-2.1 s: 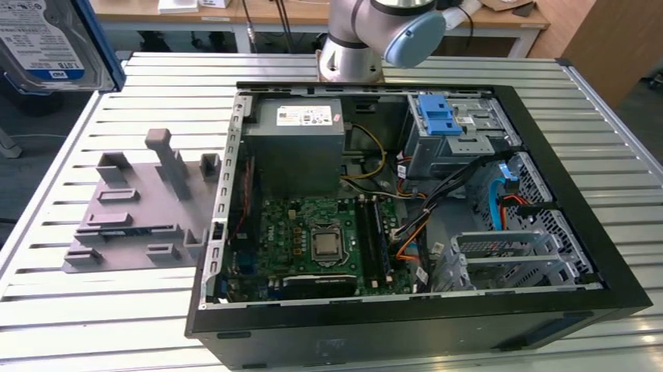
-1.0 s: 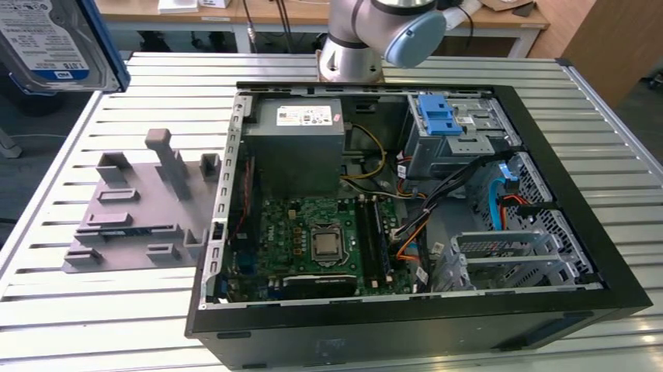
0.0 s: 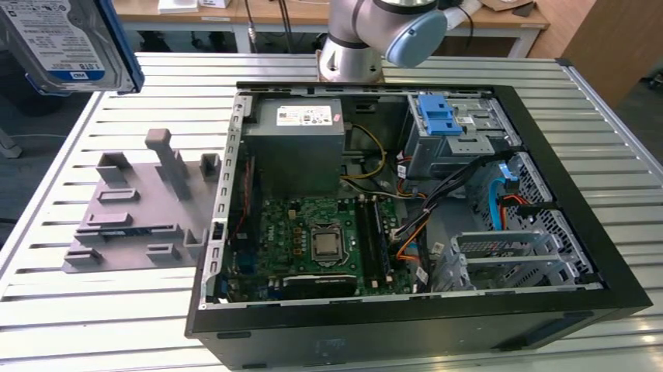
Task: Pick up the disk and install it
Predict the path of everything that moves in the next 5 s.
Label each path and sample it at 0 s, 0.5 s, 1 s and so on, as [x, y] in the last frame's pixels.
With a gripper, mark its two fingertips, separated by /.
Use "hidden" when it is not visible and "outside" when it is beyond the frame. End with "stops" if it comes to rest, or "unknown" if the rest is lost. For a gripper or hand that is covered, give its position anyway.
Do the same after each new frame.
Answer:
hard disk in blue caddy: [64, 29] [71, 29] [79, 29] [86, 29] [93, 30] [100, 30] [107, 30] [113, 30] [119, 30] [124, 30] [130, 30]

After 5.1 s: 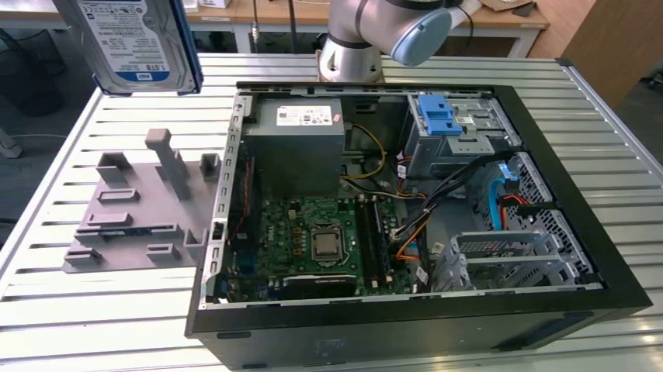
hard disk in blue caddy: [132, 30] [135, 30] [138, 30] [142, 30] [145, 30] [149, 30] [152, 30] [156, 30] [160, 30] [163, 31] [166, 32]

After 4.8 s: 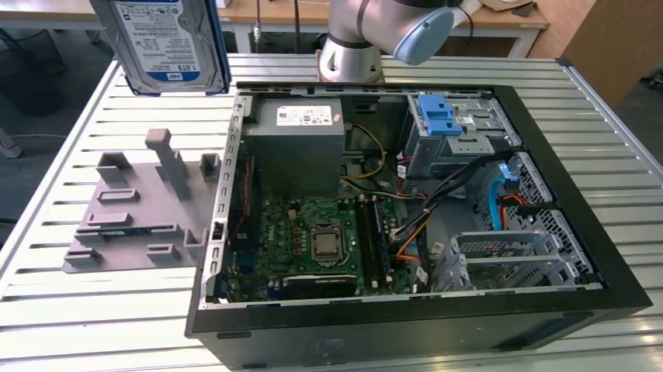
hard disk in blue caddy: [165, 31] [169, 34] [173, 37] [178, 40] [181, 42] [185, 45] [188, 48] [191, 51] [197, 52] [203, 53] [209, 54]
gripper: outside outside/[116, 0] outside/[118, 5] outside/[122, 8] outside/[131, 10] outside/[137, 11] outside/[139, 14] [148, 3]/[139, 18] [152, 5]/[144, 19] [160, 6]/[152, 20] [168, 7]/[160, 21]

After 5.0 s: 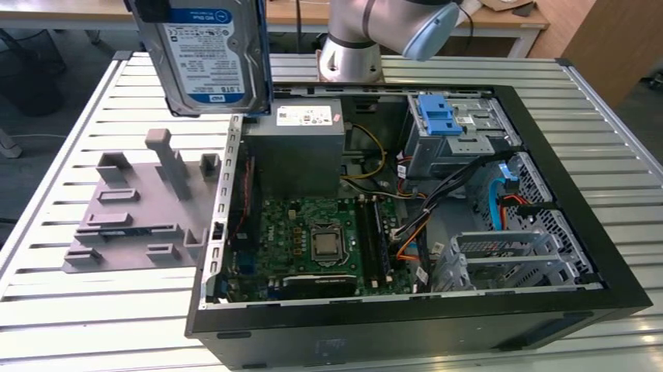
hard disk in blue caddy: [209, 54] [215, 54] [221, 54] [228, 55] [233, 55] [239, 56] [245, 56] [252, 56] [260, 56] [268, 57] [276, 57]
gripper: [168, 7]/[160, 21] [175, 7]/[168, 22] [181, 8]/[175, 22] [188, 8]/[181, 23] [194, 9]/[188, 24] [200, 9]/[195, 24] [207, 10]/[202, 25] [215, 10]/[210, 25] [224, 10]/[220, 25] [232, 11]/[229, 25] [240, 11]/[237, 25]

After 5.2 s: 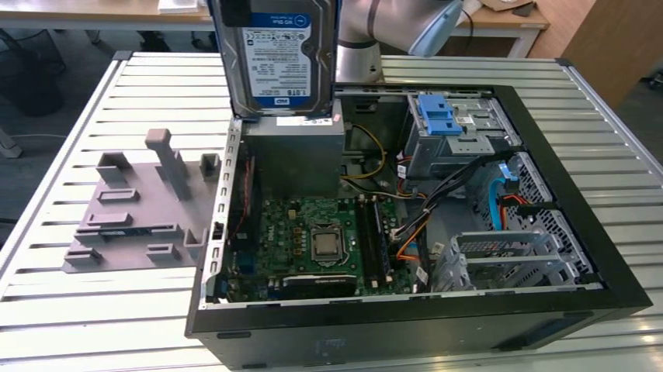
hard disk in blue caddy: [279, 57] [285, 57] [291, 57] [298, 57] [306, 57] [312, 57] [319, 58] [326, 58] [334, 58] [341, 58] [349, 59]
gripper: [243, 11]/[240, 25] [250, 11]/[248, 26] [258, 11]/[255, 26] [265, 11]/[263, 26] [273, 12]/[271, 26] [280, 12]/[279, 27] [287, 12]/[286, 27] [294, 12]/[294, 27] [301, 13]/[302, 28] [309, 13]/[310, 28] [318, 14]/[319, 28]

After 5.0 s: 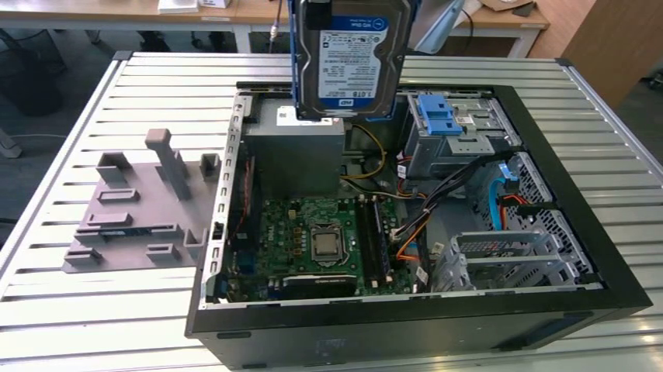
hard disk in blue caddy: [349, 59] [357, 59] [365, 59] [372, 60] [374, 63] stops
gripper: [318, 14]/[319, 28] [326, 14]/[327, 29] [334, 14]/[336, 29] [341, 16]/[344, 30] [343, 19]/[346, 34] stops

